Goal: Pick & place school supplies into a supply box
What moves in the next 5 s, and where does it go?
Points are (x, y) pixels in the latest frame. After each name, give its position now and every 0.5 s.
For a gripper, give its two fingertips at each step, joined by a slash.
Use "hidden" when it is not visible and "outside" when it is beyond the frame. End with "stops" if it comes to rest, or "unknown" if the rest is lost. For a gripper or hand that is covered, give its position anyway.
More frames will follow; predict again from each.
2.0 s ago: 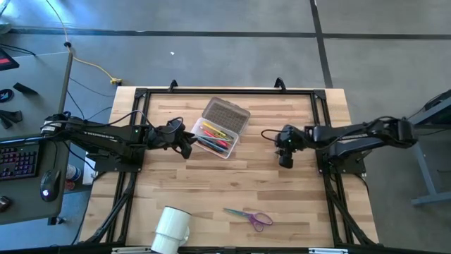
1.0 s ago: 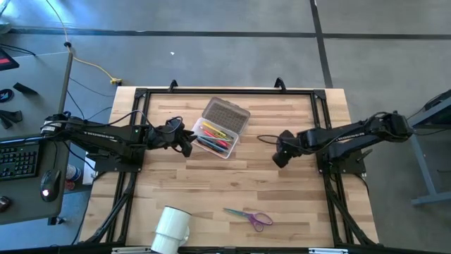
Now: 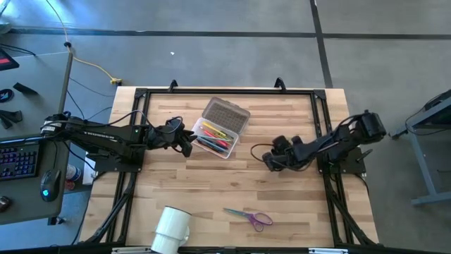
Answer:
green and grey pen: hidden (290, 152) (285, 151) (250, 144) (217, 137) stops
robot's right gripper: (274, 146)/(277, 144) (275, 149)/(278, 147) (276, 149)/(277, 148) (243, 150)/(243, 150) (211, 139)/(212, 138) (213, 143)/(214, 139) (257, 173)/(257, 169) (267, 201)/(267, 198) (269, 214)/(269, 210) (270, 210)/(270, 206) (266, 209)/(266, 203)

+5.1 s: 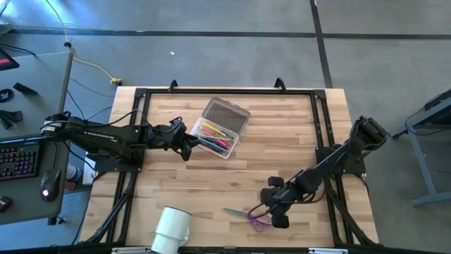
purple-handled scissors: (251, 217) (251, 217) (250, 216) (233, 199) (216, 141) (218, 136) stops
robot's right gripper: (267, 211)/(266, 205) (261, 215)/(260, 205) (261, 212)/(261, 206) (246, 195)/(246, 195) (230, 145)/(230, 144) (233, 133)/(233, 133) (227, 138)/(228, 137) (224, 127)/(227, 120) (238, 118)/(241, 111) (248, 99)/(249, 98) (250, 106)/(250, 106)

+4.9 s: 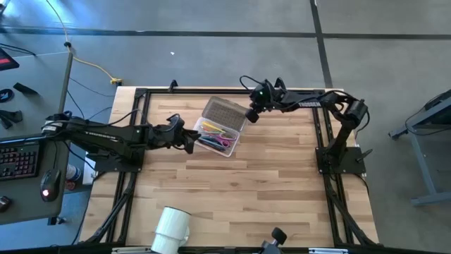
clear plastic supply box with lid: (221, 126) (221, 126) (221, 126) (220, 125) (216, 123) (212, 123) (209, 123) (210, 124) (215, 126) stops
purple-handled scissors: (218, 138) (218, 138) (218, 138) (216, 136) (210, 135) (206, 133) (204, 132) hidden hidden hidden hidden
robot's left gripper: (197, 131)/(201, 134) (205, 145)/(205, 145) (205, 151)/(205, 151) (199, 145)/(199, 145) (196, 141)/(196, 141) (193, 141)/(193, 141) (192, 139)/(193, 140) (196, 137)/(197, 137) (198, 138)/(199, 138) (192, 141)/(193, 141) (195, 137)/(195, 137)
robot's right gripper: (250, 105)/(250, 105) (252, 105)/(252, 105) (252, 106)/(252, 106) (248, 109)/(248, 109) (244, 114)/(244, 114) (239, 115)/(239, 115) (233, 115)/(233, 115) (222, 134)/(222, 134) (219, 133)/(219, 133) (219, 126)/(219, 126) (220, 128)/(220, 128)

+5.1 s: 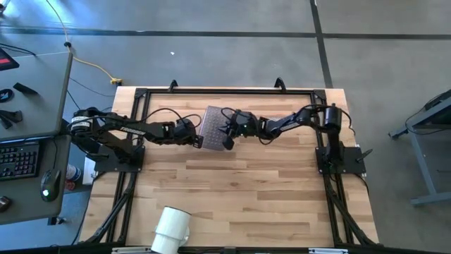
clear plastic supply box with lid: (216, 128) (215, 132) (214, 140) (221, 146) (230, 139) (230, 139) (240, 135) (245, 133) stops
robot's left gripper: (195, 136)/(195, 136) (195, 131)/(195, 131) (206, 134)/(206, 134) (213, 145)/(214, 146) (215, 154)/(216, 154) (213, 132)/(214, 132) (209, 130)/(210, 130) (209, 131)/(210, 132) (212, 135)/(212, 135) (176, 126)/(177, 128) (179, 137)/(179, 137)
robot's right gripper: (220, 130)/(220, 130) (222, 138)/(222, 138) (219, 140)/(219, 140) (231, 161)/(231, 161) (249, 139)/(249, 139) (234, 152)/(234, 152) (252, 147)/(252, 147) (263, 137)/(263, 137) (262, 138)/(262, 138) (289, 137)/(289, 137) (286, 149)/(286, 149)

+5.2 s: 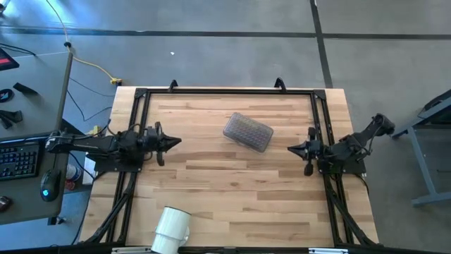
robot's right gripper: (287, 149)/(287, 149) (287, 155)/(287, 155) (287, 158)/(287, 158) (290, 169)/(290, 169) (288, 165)/(288, 165) (286, 154)/(286, 154) stops

